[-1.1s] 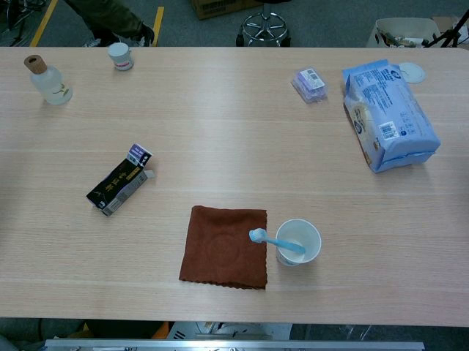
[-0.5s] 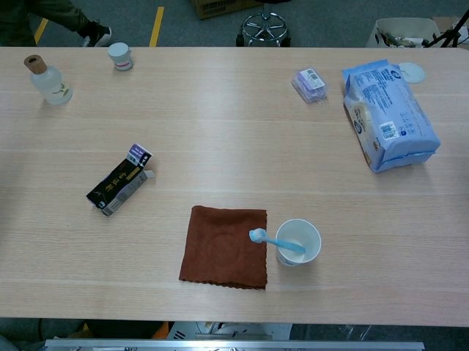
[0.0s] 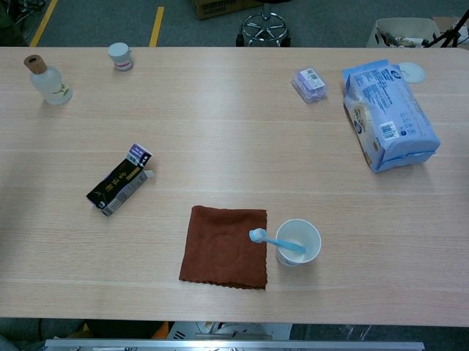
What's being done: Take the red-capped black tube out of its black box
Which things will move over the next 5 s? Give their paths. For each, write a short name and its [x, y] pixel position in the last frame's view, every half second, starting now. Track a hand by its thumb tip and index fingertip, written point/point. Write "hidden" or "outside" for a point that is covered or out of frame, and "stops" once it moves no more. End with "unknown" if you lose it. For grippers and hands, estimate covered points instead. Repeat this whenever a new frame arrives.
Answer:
left robot hand: outside [29, 173]/[37, 118] [70, 186]/[85, 136] [95, 191]/[113, 143] [102, 199]/[121, 153] [108, 204]/[128, 159] [114, 207]/[134, 162] [109, 204]/[128, 160] [99, 197]/[115, 153] [93, 192]/[107, 148] [92, 192]/[106, 154]

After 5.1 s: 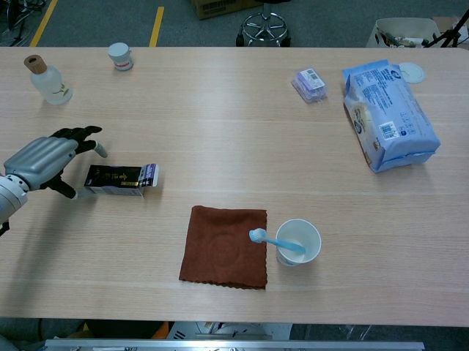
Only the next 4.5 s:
black cardboard box: [121, 180] [121, 180] [121, 179] [120, 179] [107, 170] [84, 153] [65, 136] [63, 142] [70, 167] [70, 173]
red-capped black tube: hidden hidden hidden hidden hidden [106, 156] [111, 156] [116, 155] stops
left robot hand: [92, 192]/[106, 156] [92, 192]/[107, 159] [92, 186]/[106, 161] [91, 186]/[104, 162] [75, 172]/[91, 148] [49, 153]/[68, 127] [29, 136]/[50, 109] [25, 142]/[44, 113] [18, 150]/[28, 110] [0, 127]/[3, 78]

